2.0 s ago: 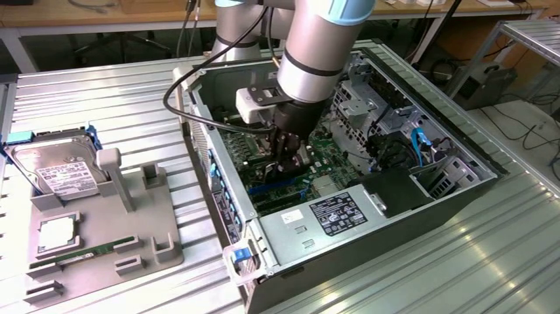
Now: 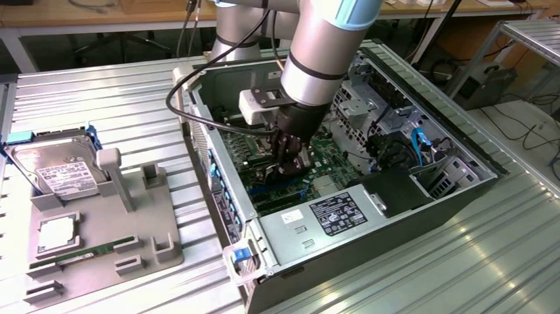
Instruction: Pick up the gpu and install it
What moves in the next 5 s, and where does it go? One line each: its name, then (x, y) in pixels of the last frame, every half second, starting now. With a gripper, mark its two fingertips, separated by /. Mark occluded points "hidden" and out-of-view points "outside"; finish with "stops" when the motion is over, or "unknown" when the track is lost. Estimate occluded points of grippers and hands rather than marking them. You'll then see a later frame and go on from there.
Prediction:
gripper: (274, 170)/(277, 177) (273, 170)/(277, 177) (273, 170)/(277, 177) (273, 167)/(278, 178) (274, 159)/(280, 170) (276, 161)/(276, 162) (273, 162)/(273, 162) (273, 163)/(274, 163) (274, 165)/(274, 165) stops

